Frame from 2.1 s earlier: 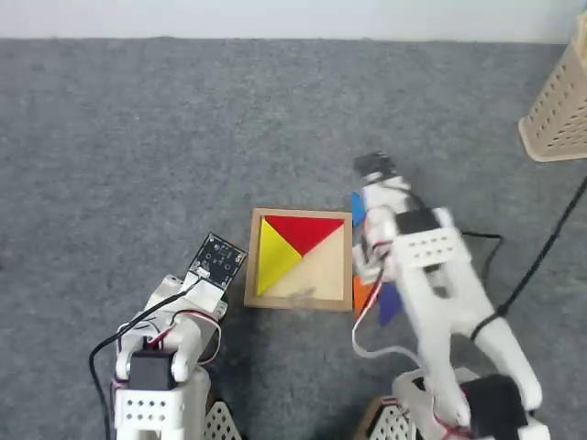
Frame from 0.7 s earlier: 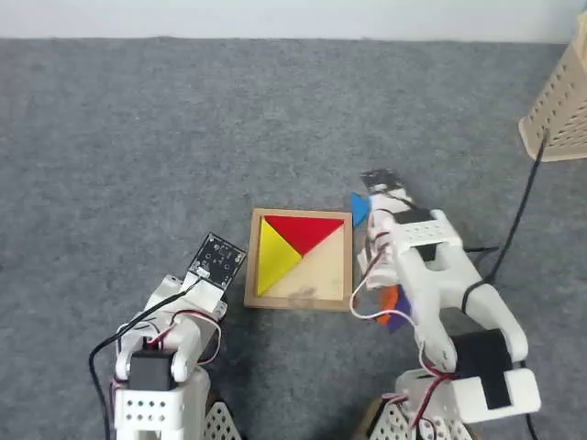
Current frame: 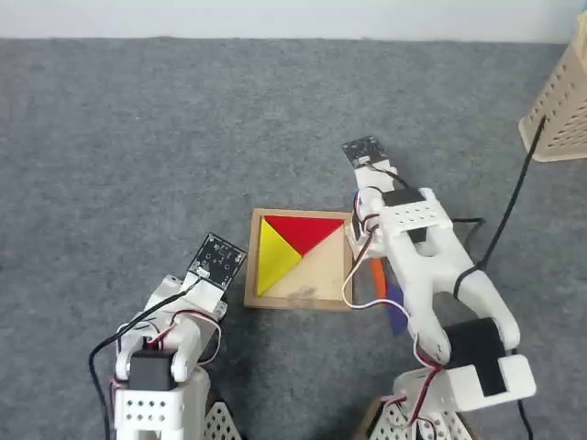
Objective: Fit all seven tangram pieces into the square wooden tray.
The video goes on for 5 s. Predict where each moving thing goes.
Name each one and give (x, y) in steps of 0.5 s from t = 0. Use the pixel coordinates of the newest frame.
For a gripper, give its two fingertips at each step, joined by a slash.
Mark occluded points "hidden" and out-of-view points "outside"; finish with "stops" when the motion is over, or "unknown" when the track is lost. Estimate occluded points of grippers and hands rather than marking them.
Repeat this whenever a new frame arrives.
orange parallelogram: (379, 275) (380, 274) (380, 276) (347, 260) (336, 259) (331, 260) (327, 270) (319, 272) (309, 274) (308, 274) (312, 277)
right gripper: (369, 255)/(385, 250) (371, 260)/(387, 255) (371, 263)/(387, 258) (334, 252)/(349, 245) (327, 245)/(343, 238) (330, 244)/(346, 238) (326, 256)/(342, 250) (321, 263)/(336, 256) (315, 269)/(329, 262) (316, 271)/(330, 264) (314, 279)/(327, 271)

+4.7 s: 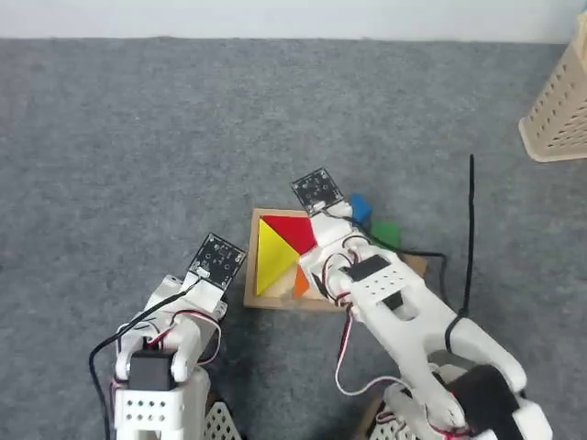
orange parallelogram: (308, 274) (314, 280) (318, 282) (319, 284) (321, 285) (322, 286) (313, 287) (307, 287) (298, 287) (286, 286) (286, 286)
right gripper: (317, 271)/(331, 264) (313, 284)/(325, 275) (314, 286)/(326, 277) (319, 282)/(331, 274) (324, 279)/(337, 270) (323, 283)/(336, 274) (304, 290)/(316, 280) (300, 291)/(312, 280) (305, 287)/(317, 277) (293, 291)/(305, 280) (316, 276)/(328, 267)

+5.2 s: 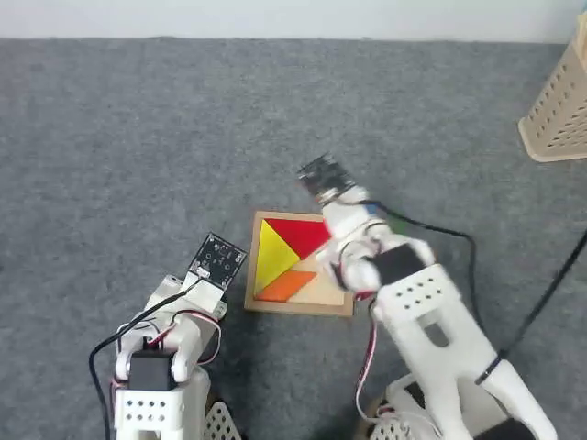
orange parallelogram: (286, 286) (286, 286) (286, 286) (286, 286) (286, 286) (286, 286) (286, 286) (297, 280) (325, 264) (335, 259) (334, 256)
right gripper: (342, 259)/(356, 252) (355, 245)/(370, 238) (358, 247)/(372, 241) (333, 253)/(346, 244) (314, 262)/(327, 252) (300, 274)/(313, 264) (292, 282)/(305, 272) (302, 275)/(315, 266) (327, 250)/(342, 243) (338, 251)/(352, 244) (344, 247)/(358, 241)

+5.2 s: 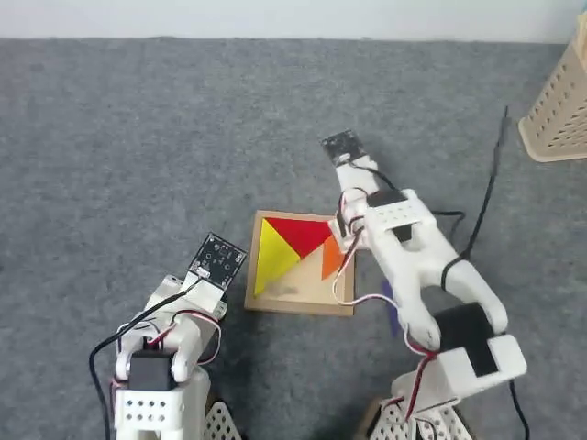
right gripper: (348, 240)/(362, 234) (367, 242)/(383, 237) (398, 262)/(413, 257) (406, 272)/(422, 268) (405, 267)/(422, 262) (403, 259)/(419, 252) (402, 261)/(417, 251) (402, 263)/(417, 254) (402, 257)/(418, 249) (405, 274)/(419, 264) (405, 279)/(417, 269)

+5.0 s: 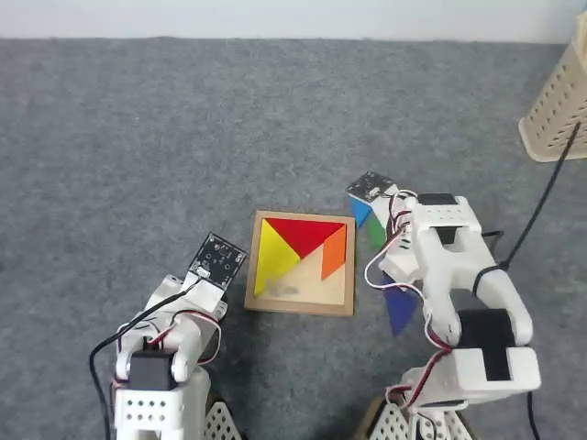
right gripper: (405, 279)/(417, 269) (377, 237)/(393, 234) (324, 240)/(340, 238) (318, 246)/(334, 244) (312, 251)/(328, 249) (303, 258)/(319, 254) (298, 261)/(313, 257) (308, 256)/(324, 253) (327, 240)/(343, 236) (351, 218)/(367, 215) (371, 233)/(387, 229)

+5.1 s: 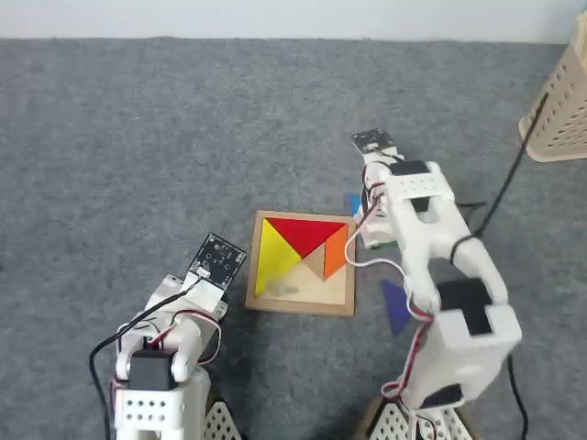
green square: (383, 232) hidden hidden hidden hidden (302, 281) stops
purple triangle: (398, 307) (398, 307) (398, 307) (398, 307) (398, 307) (398, 307) (398, 307) (397, 302) (396, 294) (394, 285) (394, 280)
right gripper: (375, 236)/(391, 232) (371, 240)/(386, 236) (366, 244)/(382, 239) (294, 285)/(306, 275) (294, 284)/(306, 274) (330, 272)/(343, 264) (378, 286)/(393, 280) (392, 297)/(407, 292) (388, 292)/(403, 288) (384, 286)/(400, 283) (383, 280)/(399, 278)

